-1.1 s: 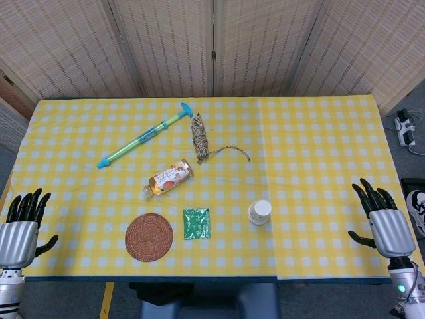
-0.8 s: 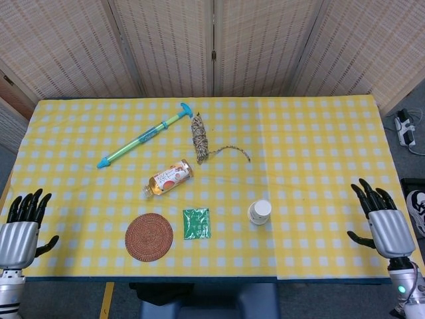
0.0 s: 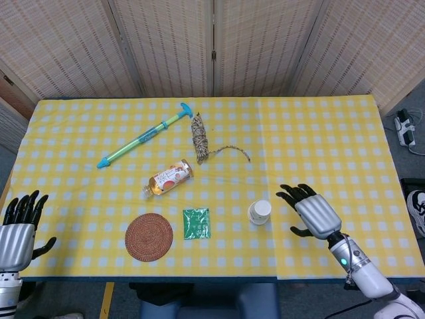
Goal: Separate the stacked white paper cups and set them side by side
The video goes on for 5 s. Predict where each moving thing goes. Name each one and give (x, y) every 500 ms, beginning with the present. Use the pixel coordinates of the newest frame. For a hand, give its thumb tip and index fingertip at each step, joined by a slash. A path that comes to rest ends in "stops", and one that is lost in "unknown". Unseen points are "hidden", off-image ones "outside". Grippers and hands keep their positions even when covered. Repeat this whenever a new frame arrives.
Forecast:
white paper cup: (260, 211) (260, 211) (260, 211) (259, 210) (261, 205) (274, 197) (288, 205) (282, 208) (280, 209) stops
right robot hand: (292, 229)/(277, 194) (274, 223)/(259, 195) (267, 218)/(253, 194) (266, 216)/(255, 198) (269, 212)/(258, 194) (283, 206)/(273, 185) (297, 213)/(287, 193) (289, 215)/(280, 197) (288, 216)/(278, 196) (291, 214)/(280, 186) (296, 210)/(287, 177)

